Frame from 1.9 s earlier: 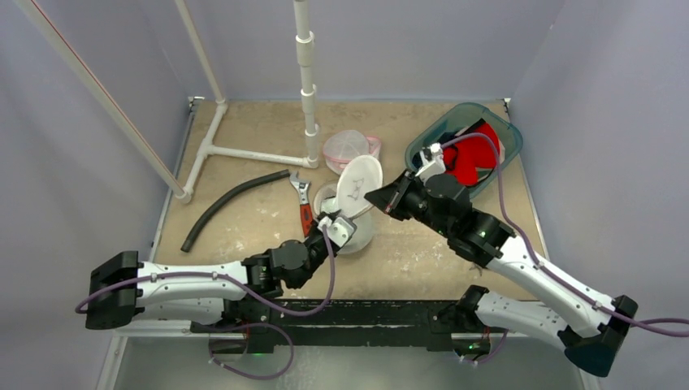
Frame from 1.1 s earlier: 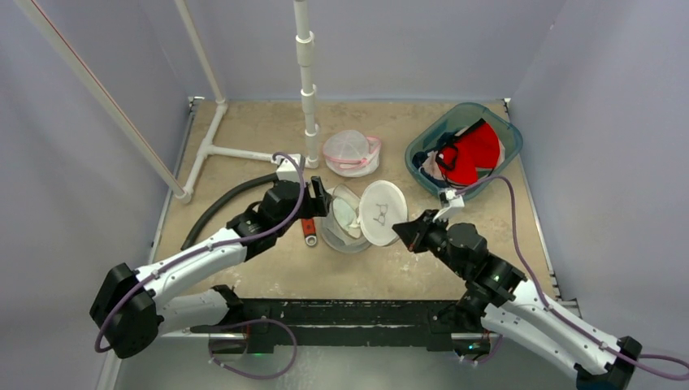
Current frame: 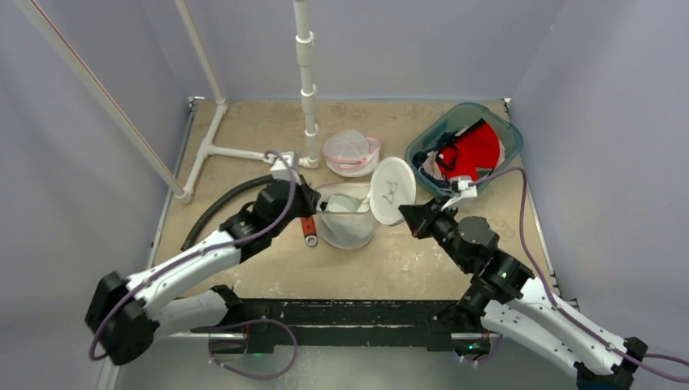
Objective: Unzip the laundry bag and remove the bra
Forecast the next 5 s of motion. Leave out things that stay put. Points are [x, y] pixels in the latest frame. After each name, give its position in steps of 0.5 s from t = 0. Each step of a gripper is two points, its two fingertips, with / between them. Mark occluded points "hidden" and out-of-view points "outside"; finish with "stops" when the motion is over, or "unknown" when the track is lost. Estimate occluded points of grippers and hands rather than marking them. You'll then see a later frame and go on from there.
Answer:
white mesh laundry bag with round lid: [365, 205] [356, 201] [369, 188] [371, 208] [369, 222] [367, 229] stops
black bra: hidden [320, 214] [333, 208] [335, 220] [337, 224] [338, 224] hidden hidden hidden hidden [336, 227]
robot's left gripper: [317, 193]/[319, 193] [296, 214]/[297, 213] [310, 191]/[310, 191] [314, 217]/[315, 217] [312, 221]/[317, 219] [304, 200]/[318, 198] [339, 218]/[353, 219] [324, 221]/[339, 220] [315, 219]/[332, 220] [325, 222]/[326, 222] [329, 210]/[331, 210]
robot's right gripper: [401, 205]/[401, 205] [400, 201]/[400, 201] [413, 178]/[413, 178] [415, 209]/[426, 212] [416, 183]/[436, 187] [368, 213]/[389, 211] [371, 214]/[391, 213] [364, 214]/[382, 212] [361, 209]/[365, 208] [364, 204]/[364, 204] [368, 208]/[370, 207]

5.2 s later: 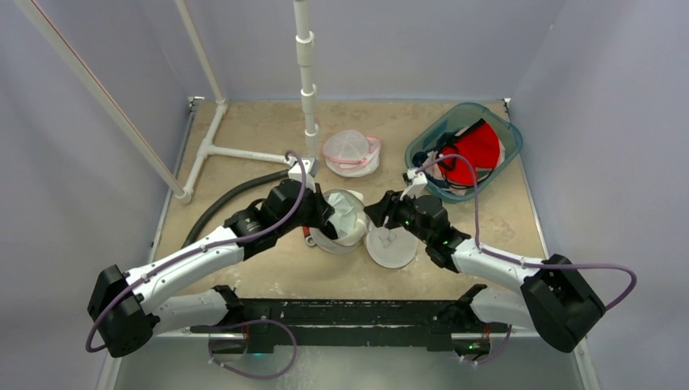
white mesh laundry bag with round lid: [364, 232] [366, 225] [368, 229] [370, 232] [371, 236] [369, 245] [363, 253] stops
pale mint-white bra: [344, 217] [350, 209] [352, 211] [354, 213] [356, 214] [359, 221] [355, 226] [351, 211] [362, 190] [365, 181] [362, 188]
robot's left gripper: [332, 208]/[333, 209] [336, 200]/[337, 201] [340, 208]/[341, 209] [342, 204]/[343, 204] [343, 207]/[344, 208] [346, 212]/[346, 213] [348, 211]/[349, 212] [319, 198]/[336, 205] [294, 195]/[313, 197] [309, 173]/[329, 193] [348, 178]/[361, 208]
robot's right gripper: [365, 207]/[377, 205] [367, 205]/[381, 202] [377, 208]/[379, 208] [376, 199]/[394, 197] [369, 203]/[384, 193] [362, 214]/[375, 201] [359, 221]/[361, 218] [367, 201]/[367, 201] [378, 170]/[378, 170] [384, 153]/[384, 153] [377, 162]/[377, 162]

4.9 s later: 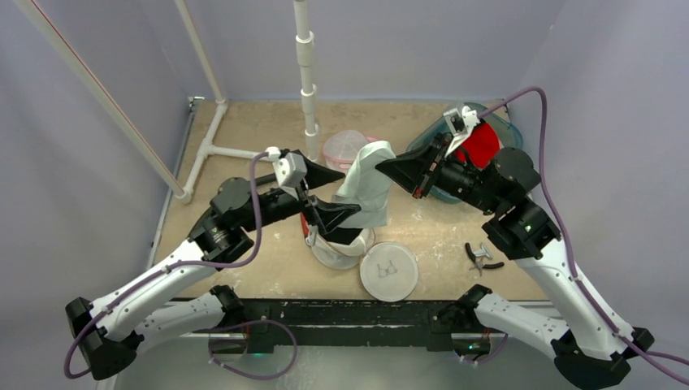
pale mint-white bra: [364, 186] [354, 192] [345, 194] [342, 195] [344, 194] [345, 191] [350, 188] [366, 200] [396, 135] [446, 117] [449, 136]
robot's left gripper: [346, 175]/[360, 205] [352, 197]/[353, 198] [350, 196]/[350, 197] [355, 204]/[355, 205] [336, 209]/[336, 211] [359, 215]/[359, 216] [358, 198]/[358, 200] [345, 174]/[356, 202] [268, 175]/[293, 182] [268, 197]/[294, 192] [282, 210]/[307, 207]
robot's right gripper: [379, 161]/[379, 161] [366, 170]/[375, 160] [366, 214]/[373, 190] [357, 210]/[358, 192] [368, 215]/[365, 197] [366, 210]/[356, 191] [360, 207]/[357, 199] [365, 193]/[365, 193] [399, 114]/[399, 114] [446, 96]/[446, 96] [461, 136]/[461, 136]

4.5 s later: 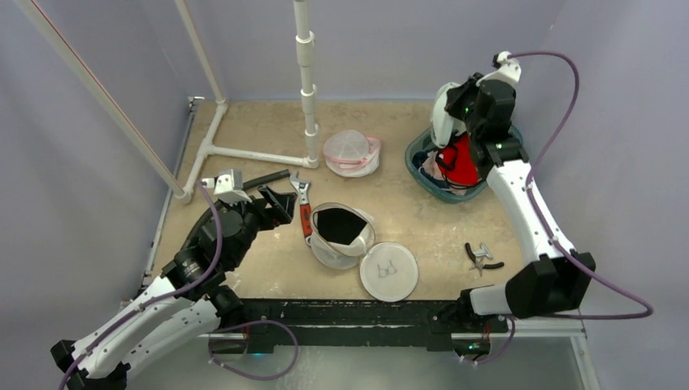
pale mint-white bra: [449, 116] [449, 137] [450, 154] [454, 157] [457, 159] [454, 159] [458, 159] stops
robot's left gripper: [268, 197]/[295, 193] [283, 211]/[309, 209] [292, 213]/[316, 210] [295, 216]/[320, 214] [299, 218]/[323, 216] [300, 220]/[324, 218] [297, 218]/[321, 217] [306, 231]/[321, 231] [313, 230]/[314, 230] [311, 234]/[312, 234] [309, 234]/[310, 234]
robot's right gripper: [450, 91]/[450, 91] [459, 145]/[459, 145] [458, 134]/[462, 138] [475, 128]/[491, 143] [468, 124]/[481, 138] [452, 147]/[462, 160] [388, 129]/[402, 131] [333, 211]/[345, 205] [331, 220]/[344, 215] [330, 228]/[351, 220] [327, 222]/[351, 213]

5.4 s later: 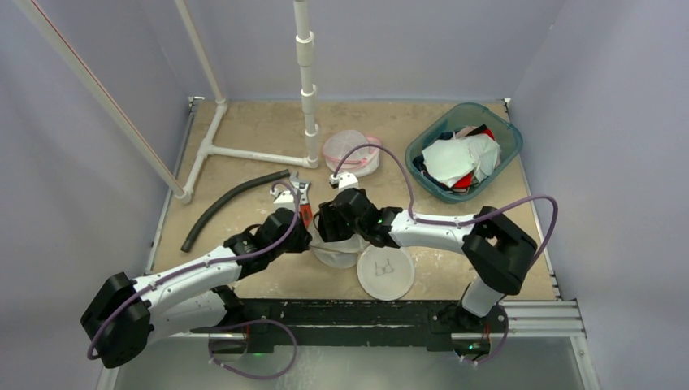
robot's left gripper: [309, 236]/[310, 236] [309, 238]/[310, 238] [309, 236]/[310, 236] [310, 233]/[311, 233] [306, 228]/[320, 228] [302, 223]/[316, 222] [315, 221]/[327, 220] [330, 228]/[338, 227] [328, 234]/[340, 233] [342, 234]/[343, 234] [336, 231]/[337, 231]
robot's right gripper: [327, 226]/[351, 216] [339, 228]/[343, 226] [337, 217]/[337, 217] [343, 204]/[343, 204] [353, 217]/[353, 217] [354, 214]/[354, 214] [355, 213]/[355, 213] [354, 215]/[354, 215] [354, 216]/[354, 216] [349, 219]/[354, 217] [369, 220]/[381, 216]

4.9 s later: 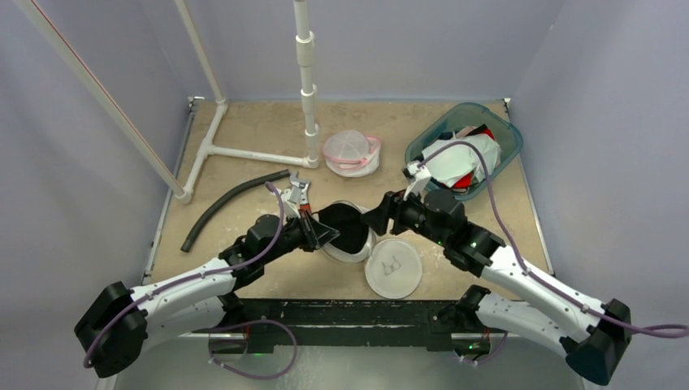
black bra: [343, 228] [342, 228] [342, 226] [346, 220] [348, 196] [351, 171] [348, 172] [345, 173] [349, 176] [326, 202] [335, 192]
robot's left gripper: [338, 231]/[338, 231] [335, 232]/[336, 232] [334, 232]/[335, 232] [342, 223]/[343, 223] [343, 192]/[343, 192] [333, 173]/[334, 174] [293, 141]/[294, 143] [309, 134]/[310, 136] [325, 137]/[326, 139] [316, 152]/[317, 155] [323, 149]/[323, 151]
robot's right gripper: [362, 215]/[378, 209] [370, 241]/[382, 238] [370, 236]/[370, 236] [374, 233]/[374, 233] [374, 231]/[374, 231] [368, 220]/[385, 218] [399, 181]/[422, 172] [390, 190]/[411, 154] [367, 193]/[385, 156] [351, 203]/[359, 161] [344, 206]/[347, 164]

